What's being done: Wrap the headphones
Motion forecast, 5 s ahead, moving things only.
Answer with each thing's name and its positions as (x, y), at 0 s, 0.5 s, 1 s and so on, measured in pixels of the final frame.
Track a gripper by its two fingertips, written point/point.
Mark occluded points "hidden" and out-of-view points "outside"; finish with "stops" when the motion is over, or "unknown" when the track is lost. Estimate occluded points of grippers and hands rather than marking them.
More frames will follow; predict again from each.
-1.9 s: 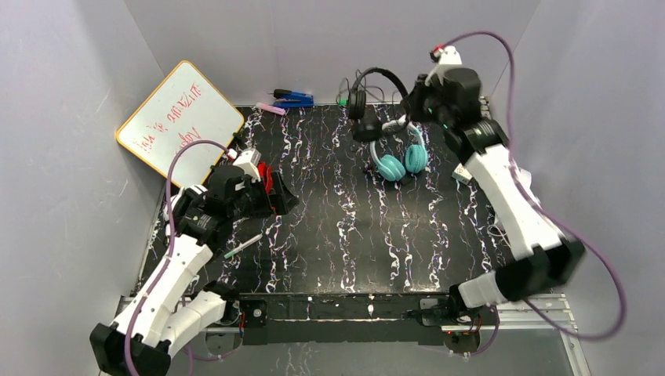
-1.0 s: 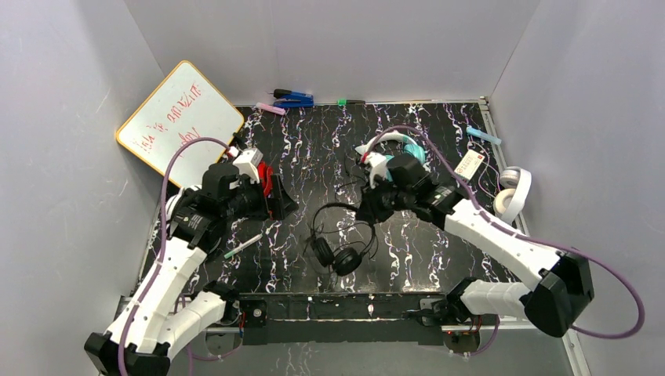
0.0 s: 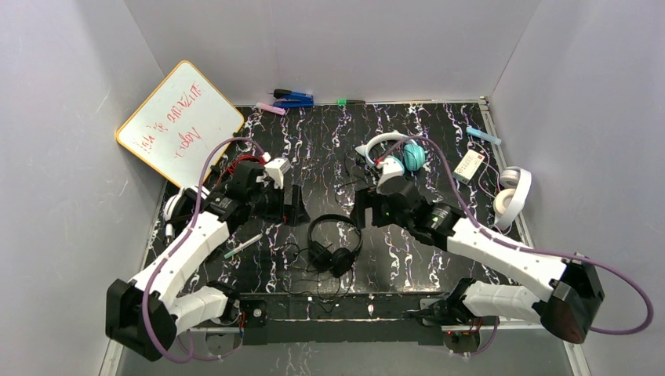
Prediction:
black headphones: (335, 245) (335, 245) (338, 237) (347, 189) (329, 124) stops
white headphones: (512, 195) (512, 195) (512, 195) (512, 195) (512, 195) (512, 196) (512, 199) (481, 190) (421, 207) (346, 241) (334, 241)
small white box: (469, 165) (469, 165) (469, 165) (469, 165) (469, 165) (469, 165) (469, 165) (462, 163) (446, 160) (425, 156) (425, 156)
robot's left gripper: (285, 213)/(309, 222) (308, 209)/(326, 233) (312, 213)/(326, 235) (317, 174)/(319, 175) (292, 156)/(321, 154) (303, 209)/(332, 210) (300, 210)/(329, 212) (294, 217)/(323, 219) (287, 214)/(317, 217) (279, 214)/(310, 217) (276, 233)/(305, 232)
robot's right gripper: (351, 215)/(377, 208) (368, 226)/(396, 231) (373, 222)/(401, 228) (374, 220)/(401, 225) (403, 204)/(431, 217) (486, 159)/(511, 181) (515, 182)/(539, 203) (506, 195)/(513, 201) (415, 192)/(425, 194) (329, 255)/(356, 246) (321, 240)/(346, 230)

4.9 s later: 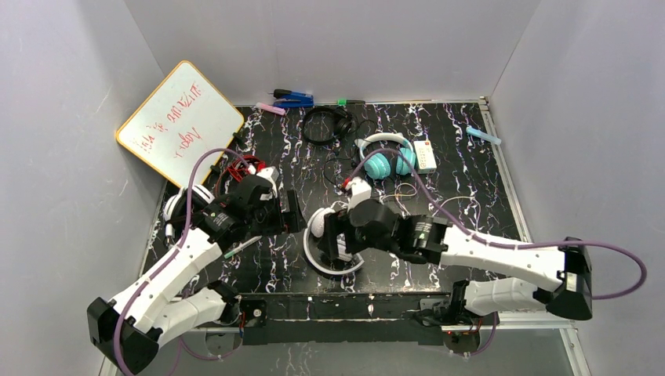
white headphones: (334, 241) (334, 241) (334, 239) (334, 236) (333, 235) (331, 235) (325, 230) (324, 224) (317, 236) (321, 255) (323, 257)
robot's left gripper: (275, 227)/(306, 228) (286, 260)/(310, 251) (293, 261)/(314, 250) (288, 259)/(308, 248) (296, 249)/(316, 236) (311, 256)/(316, 252) (298, 250)/(301, 248) (289, 226)/(293, 225) (280, 224)/(283, 226) (296, 239)/(299, 242) (285, 222)/(313, 241)
robot's right gripper: (319, 245)/(344, 234) (325, 253)/(346, 232) (325, 258)/(342, 235) (335, 251)/(343, 241) (339, 233)/(350, 224) (338, 234)/(349, 226) (358, 225)/(372, 229) (353, 223)/(382, 227) (350, 235)/(373, 217) (338, 241)/(358, 220) (342, 246)/(363, 227)

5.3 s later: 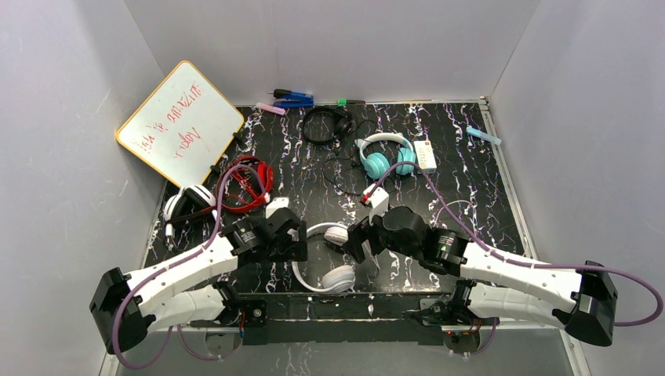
white headphones: (323, 257) (323, 257) (323, 257) (325, 256) (327, 255) (328, 254) (327, 250) (324, 229) (319, 207) (308, 187) (310, 176)
robot's left gripper: (271, 252)/(303, 256) (278, 262)/(306, 260) (279, 260)/(307, 258) (281, 260)/(302, 259) (284, 261)/(298, 261) (281, 258)/(304, 258) (295, 255)/(298, 255) (291, 232)/(295, 232) (277, 205)/(281, 205) (262, 188)/(266, 189) (274, 179)/(278, 180)
robot's right gripper: (343, 244)/(365, 226) (339, 247)/(361, 229) (338, 233)/(360, 223) (348, 236)/(364, 231) (348, 238)/(363, 232) (354, 238)/(363, 235) (355, 239)/(365, 236) (357, 228)/(378, 217) (379, 204)/(406, 198) (386, 208)/(412, 205) (363, 219)/(385, 207)

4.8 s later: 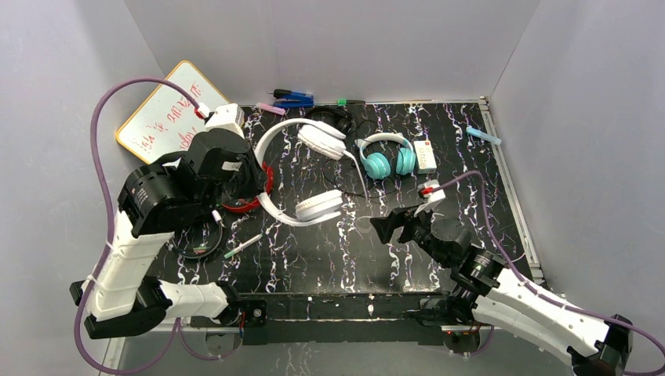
white headphones: (299, 172) (324, 180) (345, 179) (356, 159) (350, 161) (336, 175) (323, 194) (317, 223) (319, 230) (330, 229) (338, 213)
robot's left gripper: (260, 175)/(265, 175) (279, 181)/(283, 181) (324, 194)/(328, 194) (342, 188)/(345, 187) (304, 140)/(307, 138) (274, 137)/(278, 136) (285, 174)/(288, 176) (287, 199)/(290, 202) (287, 209)/(290, 212) (302, 218)/(305, 221) (311, 197)/(314, 199)
robot's right gripper: (372, 218)/(396, 209) (357, 210)/(366, 202) (345, 210)/(347, 208) (331, 217)/(333, 215) (321, 243)/(321, 242) (317, 241)/(317, 241) (333, 223)/(333, 223) (357, 212)/(358, 211) (369, 196)/(374, 195) (363, 211)/(367, 209) (358, 217)/(369, 210)

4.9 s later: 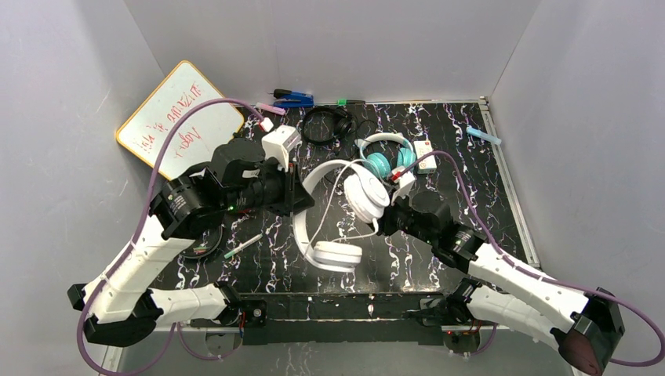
white headphones: (338, 215) (340, 205) (338, 199) (337, 193) (339, 189) (340, 188) (340, 186) (340, 184) (347, 162) (334, 135) (314, 140)
robot's left gripper: (310, 200)/(314, 201) (311, 197)/(315, 198) (307, 194)/(310, 195) (306, 191)/(309, 192) (309, 187)/(312, 188) (308, 186)/(312, 187) (308, 186)/(312, 186) (308, 186)/(312, 186) (312, 168)/(316, 168) (302, 140)/(306, 140) (282, 151)/(286, 150)
robot's right gripper: (361, 216)/(369, 211) (358, 222)/(374, 206) (362, 215)/(384, 200) (355, 213)/(375, 195) (344, 216)/(360, 196) (365, 210)/(387, 194) (358, 223)/(377, 206) (338, 212)/(355, 200) (338, 216)/(338, 216) (327, 259)/(327, 259) (306, 264)/(306, 264)

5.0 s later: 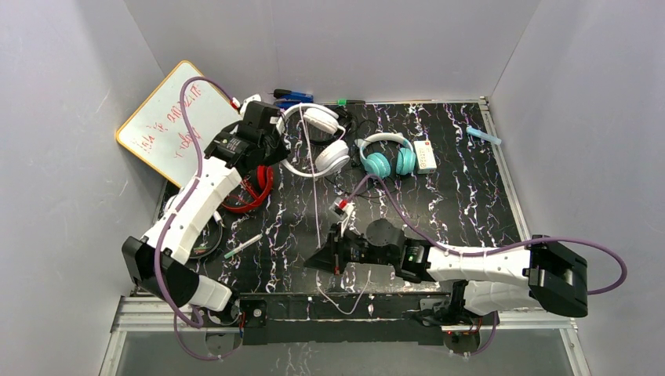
white headphones: (313, 140) (292, 172) (286, 201) (295, 211) (304, 220) (317, 214) (334, 186) (334, 176) (332, 169) stops
robot's left gripper: (279, 154)/(283, 153) (255, 172)/(259, 172) (254, 189)/(257, 190) (261, 200)/(265, 202) (273, 206)/(276, 208) (294, 208)/(297, 209) (312, 190)/(315, 190) (311, 186)/(314, 185) (308, 178)/(311, 177) stops
robot's right gripper: (303, 263)/(303, 263) (294, 237)/(294, 237) (318, 218)/(318, 218) (332, 194)/(332, 194) (345, 188)/(345, 188) (349, 196)/(349, 195) (355, 195)/(355, 195) (353, 190)/(355, 189) (348, 212)/(357, 205) (337, 195)/(353, 189) (338, 181)/(338, 181)

